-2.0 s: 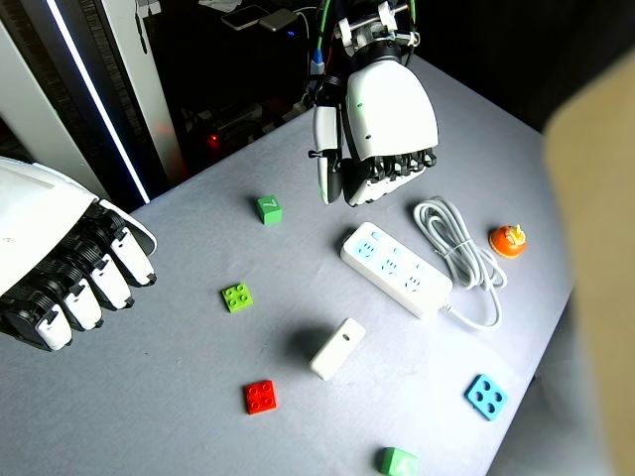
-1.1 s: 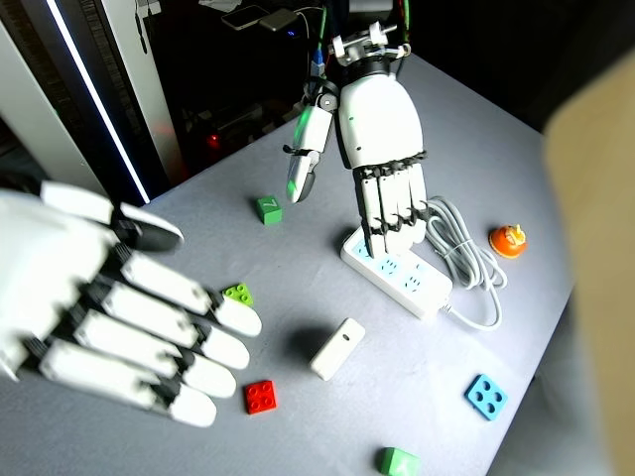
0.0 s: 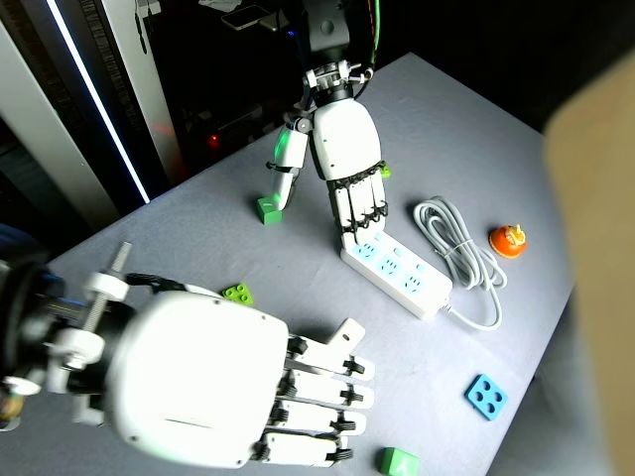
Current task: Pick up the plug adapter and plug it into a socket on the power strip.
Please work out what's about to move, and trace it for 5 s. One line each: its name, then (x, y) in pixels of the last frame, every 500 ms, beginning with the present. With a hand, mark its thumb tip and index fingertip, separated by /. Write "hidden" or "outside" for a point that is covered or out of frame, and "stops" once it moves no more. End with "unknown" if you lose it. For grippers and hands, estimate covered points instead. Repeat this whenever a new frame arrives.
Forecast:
white plug adapter: (337, 349) (337, 349) (337, 349) (337, 349) (337, 349) (337, 349) (337, 349) (337, 349) (331, 343) (327, 337) (328, 316)
left robot hand: (241, 314)/(372, 372) (309, 320)/(409, 363) (317, 319)/(406, 359) (321, 319)/(403, 357) (319, 320)/(398, 357) (317, 321)/(393, 357) (317, 323)/(391, 358) (320, 324)/(390, 361) (313, 330)/(360, 354) (309, 330)/(346, 349) (305, 309)/(350, 328)
right robot hand: (279, 208)/(350, 249) (284, 215)/(353, 253) (284, 215)/(353, 253) (285, 215)/(354, 253) stops

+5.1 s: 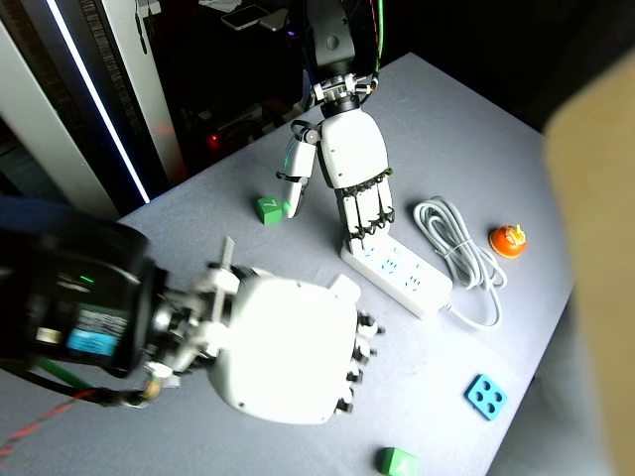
left robot hand: (305, 304)/(351, 323) (302, 300)/(358, 321) (322, 294)/(372, 316) (353, 283)/(394, 304) (391, 266)/(430, 285) (417, 258)/(454, 274) (425, 265)/(460, 276) (424, 265)/(458, 276) (420, 264)/(453, 275) (418, 263)/(451, 274) (414, 262)/(446, 273)

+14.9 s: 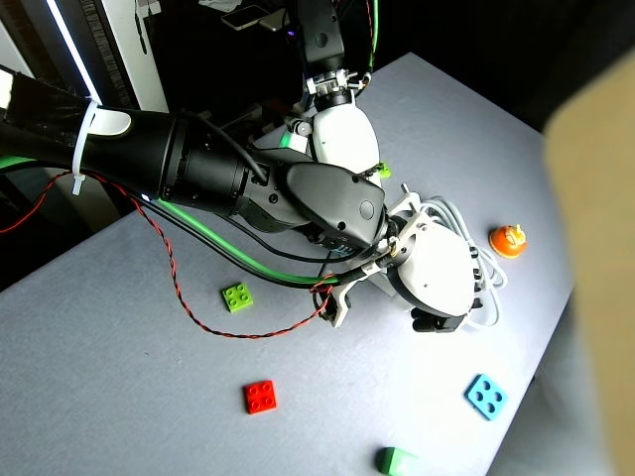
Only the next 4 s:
left robot hand: (408, 264)/(440, 275) (405, 262)/(446, 273) (402, 259)/(454, 271) (399, 257)/(466, 271) (406, 251)/(483, 268) (395, 238)/(489, 265) (330, 220)/(407, 242) (263, 215)/(303, 224) (233, 218)/(260, 224)
right robot hand: (283, 211)/(350, 249) (287, 211)/(354, 250) (289, 210)/(356, 250) (290, 210)/(356, 250) (307, 209)/(373, 245) (328, 202)/(403, 241) (354, 200)/(423, 239) (383, 204)/(428, 223) (406, 203)/(439, 201)

